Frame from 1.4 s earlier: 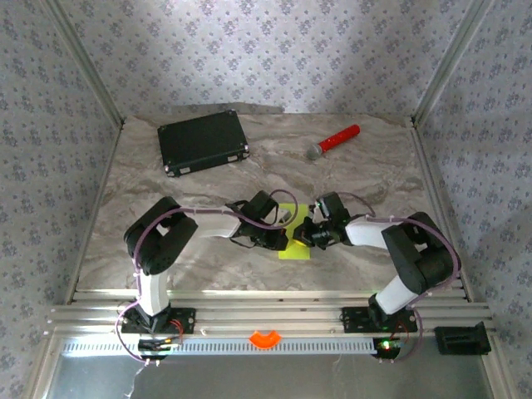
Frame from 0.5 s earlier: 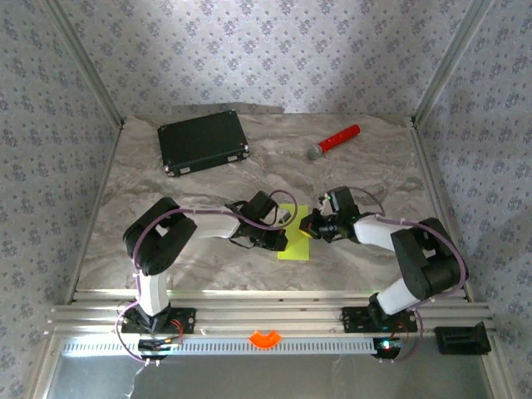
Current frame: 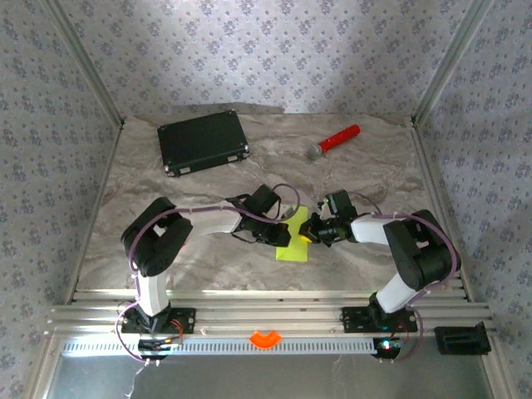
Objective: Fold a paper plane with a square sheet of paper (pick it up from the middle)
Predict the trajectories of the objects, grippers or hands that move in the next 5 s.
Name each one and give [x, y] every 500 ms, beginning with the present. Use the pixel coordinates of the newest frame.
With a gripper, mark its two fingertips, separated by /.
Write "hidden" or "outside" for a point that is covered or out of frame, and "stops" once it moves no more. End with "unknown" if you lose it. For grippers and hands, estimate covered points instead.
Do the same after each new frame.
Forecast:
yellow-green sheet of paper: [292, 234] [292, 234] [292, 234] [293, 234] [293, 234] [293, 234] [293, 232] [293, 232] [293, 231] [294, 230] [299, 219]
robot's left gripper: [287, 244]/[288, 244] [293, 248]/[294, 248] [285, 254]/[287, 254] [281, 253]/[283, 254] [284, 236]/[285, 236] [281, 241]/[282, 241] [281, 241]/[282, 241] [282, 241]/[282, 241] [282, 241]/[282, 241] [280, 237]/[284, 238] [245, 213]/[255, 213]
robot's right gripper: [300, 234]/[300, 234] [300, 234]/[300, 234] [300, 234]/[300, 234] [299, 232]/[301, 233] [302, 236]/[308, 241] [298, 252]/[307, 257] [293, 244]/[303, 250] [296, 230]/[305, 237] [300, 229]/[303, 232] [301, 225]/[301, 225] [301, 214]/[302, 214]

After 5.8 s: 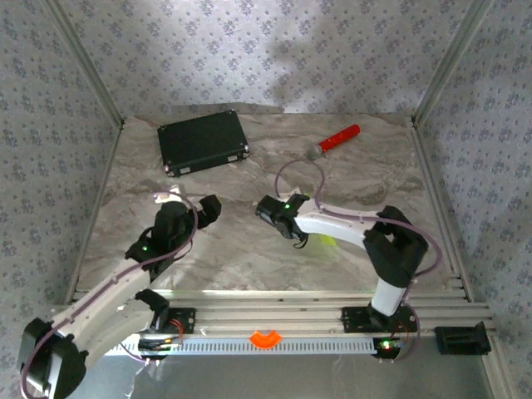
yellow-green sheet of paper: [317, 223] [295, 228] [285, 230] stops
robot's left gripper: [188, 209]/[213, 198] [177, 222]/[202, 209] [214, 225]/[232, 218] [252, 226]/[267, 222] [263, 229]/[272, 225] [271, 231]/[278, 228] [270, 231]/[280, 227] [270, 231]/[278, 227] [273, 231]/[278, 229] [275, 230]/[275, 229] [273, 227]/[273, 227]
robot's right gripper: [315, 217]/[315, 217] [276, 228]/[280, 227] [284, 216]/[289, 217] [293, 228]/[294, 229] [295, 230]/[296, 231] [295, 230]/[296, 231] [295, 230]/[296, 231] [296, 230]/[296, 230] [296, 230]/[296, 230] [295, 229]/[296, 230] [295, 222]/[301, 226]

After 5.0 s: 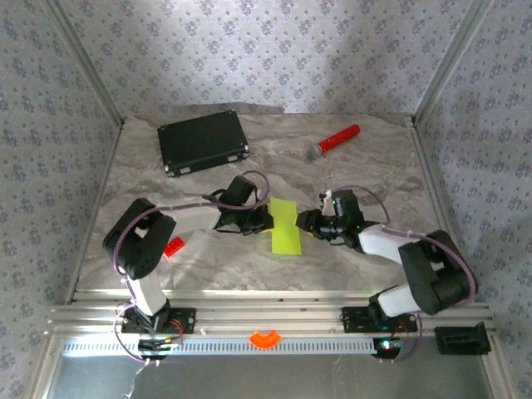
yellow-green sheet of paper: [285, 227] [281, 227] [281, 227] [281, 227] [281, 227] [282, 227] [282, 227] [278, 231] [278, 232] stops
robot's left gripper: [273, 227]/[273, 227] [270, 227]/[270, 227] [270, 227]/[270, 227] [270, 227]/[270, 227] [270, 227]/[270, 227] [270, 227]/[271, 227] [271, 228]/[271, 228] [254, 221]/[267, 215] [255, 216]/[261, 213] [272, 213]/[274, 212] [275, 221]/[276, 221]
robot's right gripper: [295, 222]/[301, 226] [271, 255]/[285, 241] [271, 258]/[282, 243] [277, 251]/[283, 242] [277, 250]/[282, 243] [277, 248]/[279, 245] [277, 247]/[277, 247] [279, 245]/[279, 245] [275, 246]/[276, 246] [271, 246]/[271, 246] [270, 248]/[271, 248]

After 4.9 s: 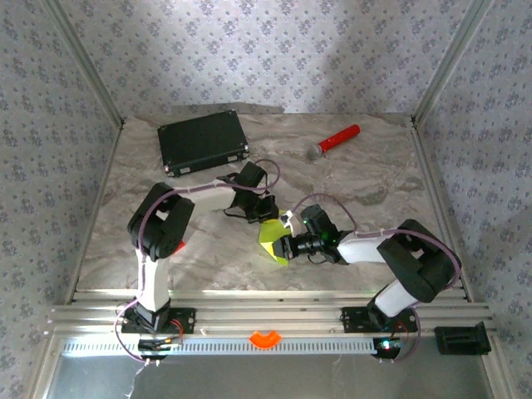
robot's right gripper: [270, 249]/[270, 249] [276, 245]/[276, 245] [281, 245]/[281, 245] stops

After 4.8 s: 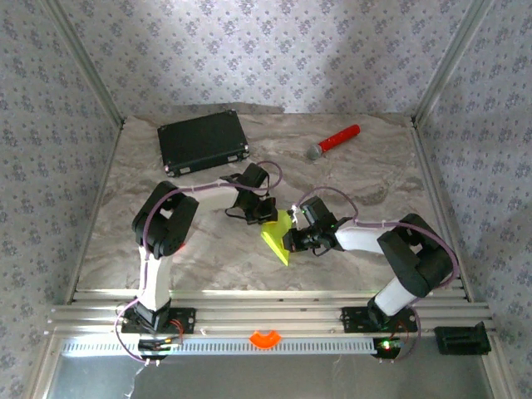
robot's left gripper: [275, 221]/[275, 221] [271, 211]/[272, 211] [276, 229]/[276, 229] [273, 238]/[273, 238] [270, 238]/[270, 238] [272, 242]/[272, 242] stops
robot's right gripper: [284, 244]/[284, 244] [283, 243]/[283, 243] [283, 242]/[284, 242] [283, 242]/[284, 242] [283, 242]/[284, 242] [283, 242]/[284, 242] [286, 236]/[296, 236] [277, 250]/[279, 250] [284, 260]/[284, 260] [274, 252]/[276, 253] [285, 263]/[287, 264]

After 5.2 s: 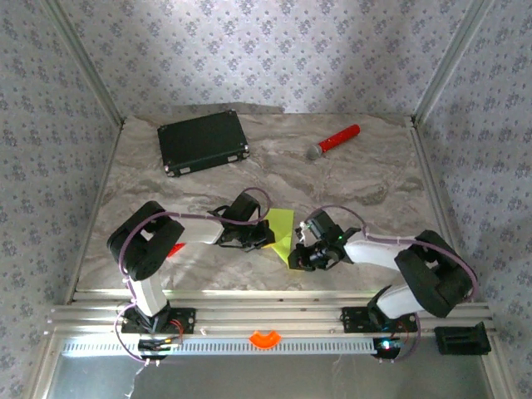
robot's left gripper: [273, 242]/[274, 242] [273, 242]/[274, 242] [270, 242]/[270, 242] [278, 246]/[278, 246] [269, 240]/[269, 240] [254, 231]/[254, 231] [273, 238]/[273, 238] [266, 237]/[267, 237] stops
robot's right gripper: [289, 267]/[290, 267] [280, 250]/[281, 250] [283, 257]/[284, 257] [283, 257]/[283, 257] [283, 257]/[283, 257] [283, 257]/[283, 257] [283, 257]/[283, 257] [282, 257]/[282, 257] [273, 252]/[274, 253] [284, 263]/[286, 264] [269, 248]/[271, 249]

